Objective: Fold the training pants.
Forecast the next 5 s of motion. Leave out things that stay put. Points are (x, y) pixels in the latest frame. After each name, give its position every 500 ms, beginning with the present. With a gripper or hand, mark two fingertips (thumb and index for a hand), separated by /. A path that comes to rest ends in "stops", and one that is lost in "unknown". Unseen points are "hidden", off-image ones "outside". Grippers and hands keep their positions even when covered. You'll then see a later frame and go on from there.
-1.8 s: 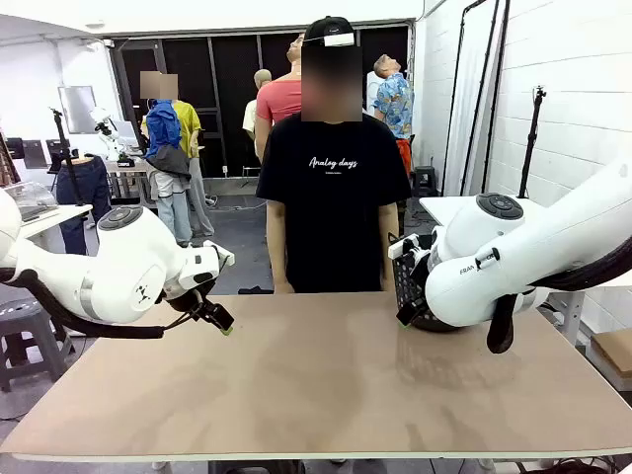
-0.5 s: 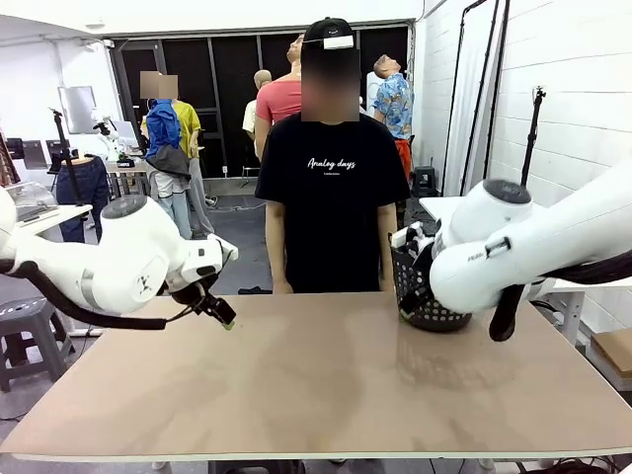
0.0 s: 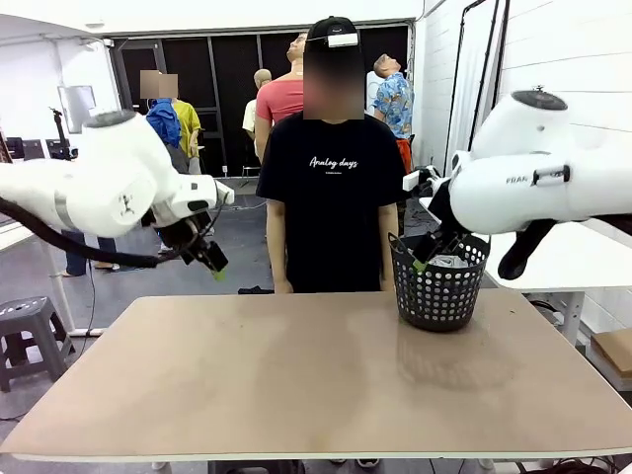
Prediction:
gray training pants: (438, 282) (438, 282) (438, 282) (438, 282) (438, 282) (440, 273) (443, 256) (435, 205) (376, 132) (298, 169) (297, 210)
hand on the left: (294, 303)/(287, 315) (300, 301)/(293, 314) (341, 272)/(336, 280) (398, 243)/(393, 254) (444, 252)/(438, 263) (451, 252)/(445, 262) (441, 229)/(437, 240) (416, 164)/(415, 175) (328, 94)/(324, 96) (265, 110)/(256, 109) (280, 150)/(272, 151)
hand on the right: (382, 300)/(387, 313) (388, 298)/(393, 311) (406, 278)/(411, 290) (415, 268)/(421, 279) (414, 266)/(420, 277) (415, 263)/(422, 273) (420, 256)/(427, 266) (420, 251)/(429, 260) (413, 245)/(417, 256) (352, 200)/(344, 215) (364, 146)/(357, 157)
robot's left gripper: (221, 281)/(193, 266) (213, 251)/(183, 236) stops
robot's right gripper: (447, 251)/(418, 269) (452, 232)/(424, 251) stops

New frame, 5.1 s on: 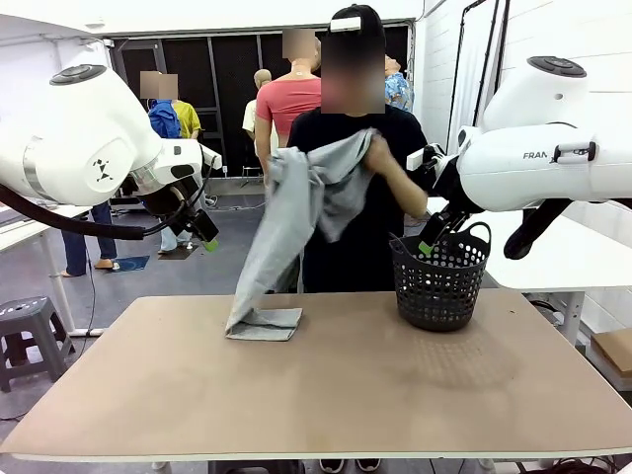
gray training pants: (300, 214) (331, 257) (334, 258) (337, 259) (338, 257) (339, 254) (338, 261) (336, 266) (331, 264) (330, 276) (317, 261)
hand on the left: (285, 157)/(278, 158) (330, 136)/(331, 146) (314, 152)/(313, 163) (297, 167)/(296, 180) (299, 171)/(299, 184) (306, 173)/(307, 185) (301, 178)/(299, 189) (291, 181)/(286, 191) (277, 180)/(280, 190) (282, 205)/(281, 213) (257, 171)/(262, 184)
hand on the right: (371, 136)/(366, 146) (335, 135)/(329, 142) (363, 164)/(356, 173) (390, 194)/(384, 203) (396, 190)/(386, 199) (395, 177)/(383, 187) (388, 185)/(376, 196) (380, 191)/(370, 203) (378, 181)/(372, 194) (381, 208)/(376, 218) (378, 174)/(368, 185)

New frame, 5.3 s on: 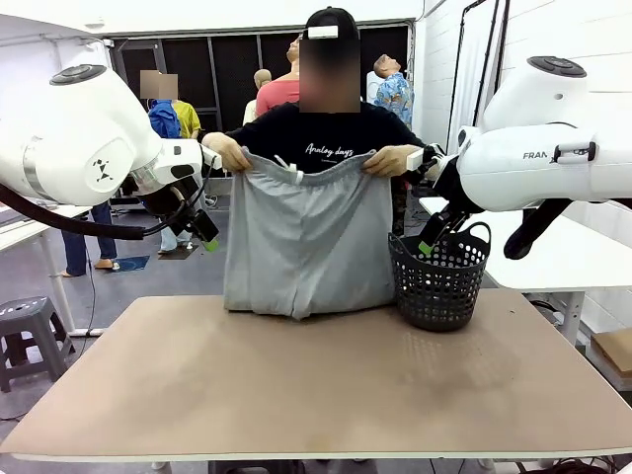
gray training pants: (309, 252) (312, 245) (315, 238) (322, 234) (331, 230) (331, 222) (320, 225) (317, 219) (316, 203) (312, 196) (314, 208)
hand on the left: (243, 151)/(250, 167) (257, 123)/(260, 135) (270, 95)/(270, 104) (290, 94)/(288, 101) (307, 106)/(304, 115) (294, 101)/(297, 118) (304, 106)/(308, 119) (313, 90)/(319, 104) (326, 59)/(330, 77) (317, 45)/(321, 63) (322, 70)/(326, 85)
hand on the right: (376, 153)/(363, 166) (355, 132)/(345, 145) (333, 110)/(327, 124) (333, 103)/(326, 117) (345, 105)/(336, 119) (354, 102)/(341, 119) (355, 139)/(345, 155) (364, 193)/(360, 206) (359, 248)/(358, 257) (355, 237)/(353, 248) (359, 181)/(354, 191)

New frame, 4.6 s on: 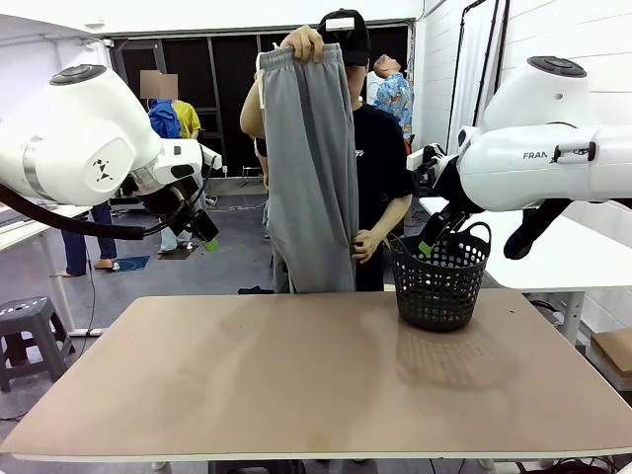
gray training pants: (311, 195) (315, 211) (318, 223) (322, 229) (321, 235) (314, 238) (317, 242) (316, 245) (313, 240) (309, 234) (309, 230)
hand on the left: (315, 42)/(319, 60) (324, 76)/(328, 91) (328, 100)/(331, 112) (304, 115)/(304, 132) (297, 125)/(299, 142) (309, 125)/(313, 140) (319, 130)/(323, 145) (309, 136)/(314, 149) (309, 132)/(313, 148) (312, 124)/(315, 145) (321, 116)/(321, 141)
hand on the right: (354, 235)/(353, 246) (361, 168)/(354, 177) (342, 107)/(327, 116) (345, 115)/(333, 128) (339, 120)/(326, 130) (329, 118)/(312, 123) (334, 126)/(319, 129) (325, 126)/(310, 127) (348, 126)/(345, 128) (390, 156)/(393, 165) (404, 242)/(408, 256)

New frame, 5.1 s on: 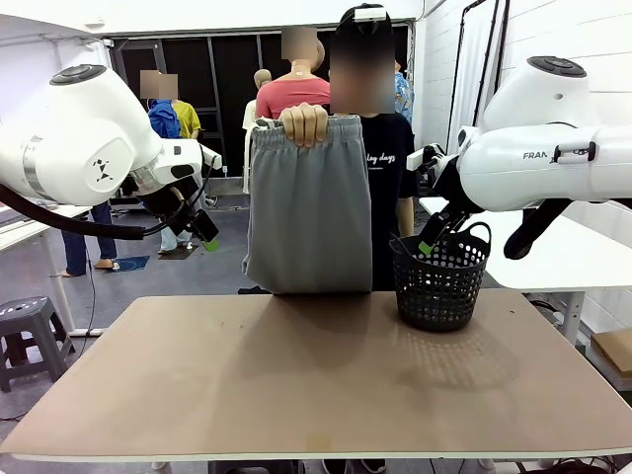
gray training pants: (309, 229) (312, 230) (314, 231) (316, 234) (317, 236) stops
hand on the left: (324, 115)/(322, 140) (351, 118)/(329, 143) (358, 118)/(332, 146) (362, 123)/(333, 151) (364, 128)/(335, 155) (364, 129)/(334, 156) (364, 130)/(334, 157) (362, 132)/(336, 158) (356, 134)/(338, 159) (351, 137)/(341, 159) (351, 138)/(341, 160)
robot's left gripper: (212, 248)/(181, 232) (212, 248)/(181, 232) (212, 248)/(181, 232) (210, 248)/(182, 230) (199, 240)/(186, 211) (201, 238)/(201, 205) (201, 244)/(205, 211) (205, 254)/(210, 221) (219, 255)/(229, 223) (234, 250)/(243, 217) (246, 245)/(253, 212)
robot's right gripper: (452, 230)/(424, 249) (452, 230)/(424, 249) (452, 230)/(424, 249) (452, 228)/(426, 249) (455, 213)/(441, 243) (447, 214)/(445, 247) (444, 212)/(445, 246) (437, 214)/(436, 247) (416, 221)/(416, 254) (404, 215)/(406, 247) (394, 214)/(396, 247)

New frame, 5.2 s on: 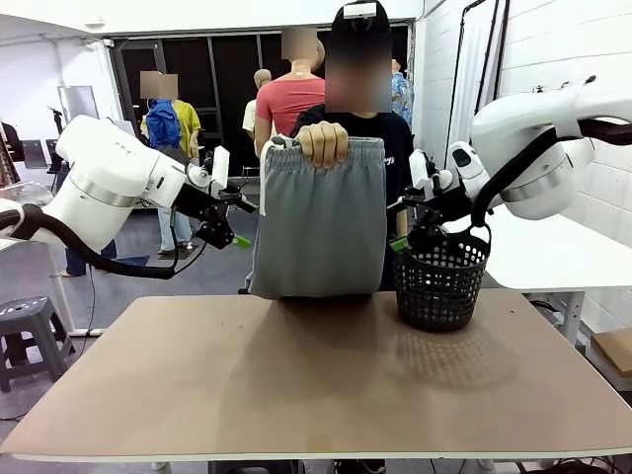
hand on the left: (351, 138)/(341, 161) (352, 140)/(344, 163) (352, 141)/(345, 163) (352, 143)/(346, 164) (353, 144)/(347, 165) (353, 145)/(349, 167) (352, 146)/(348, 168) (345, 149)/(343, 173) (343, 148)/(342, 172) (341, 149)/(343, 170) (337, 147)/(347, 157)
robot's left gripper: (249, 244)/(255, 211) (262, 237)/(266, 204) (277, 233)/(278, 201) (287, 227)/(288, 198) (295, 223)/(297, 194) (302, 216)/(305, 187) (309, 211)/(310, 192) (309, 204)/(309, 200) stops
robot's right gripper: (389, 213)/(392, 245) (378, 213)/(381, 245) (368, 207)/(372, 239) (359, 197)/(364, 231) (355, 192)/(362, 226) (356, 187)/(363, 220) (354, 191)/(358, 211) (352, 197)/(353, 200) stops

